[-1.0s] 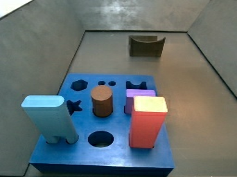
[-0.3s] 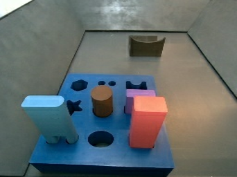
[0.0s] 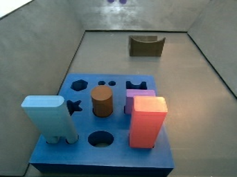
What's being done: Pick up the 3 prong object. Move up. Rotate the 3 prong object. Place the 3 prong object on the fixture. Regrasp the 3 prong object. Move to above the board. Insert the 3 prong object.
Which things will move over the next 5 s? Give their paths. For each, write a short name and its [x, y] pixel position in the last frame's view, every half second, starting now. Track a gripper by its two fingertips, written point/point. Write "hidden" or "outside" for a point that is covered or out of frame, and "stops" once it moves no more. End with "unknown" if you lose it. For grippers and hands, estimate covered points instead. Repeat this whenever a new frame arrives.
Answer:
purple three-prong object: [117, 1] [115, 5] [115, 7] [117, 10] [117, 15] [118, 18] [119, 21] [119, 29] [117, 35] [113, 42] [111, 44]
gripper: outside outside outside outside outside outside [118, 5]/outside [115, 21]/[112, 15] [116, 33]/[111, 26] [111, 40]/[106, 34] [111, 43]/[104, 35]

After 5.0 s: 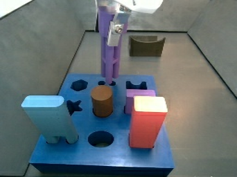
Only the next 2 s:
purple three-prong object: [111, 44] [110, 50] [108, 53] [105, 55] [103, 63]
gripper: [111, 43]/[104, 35] [111, 50]/[103, 43] [109, 53]/[100, 46] [105, 55]/[96, 48] [102, 67]/[95, 59]

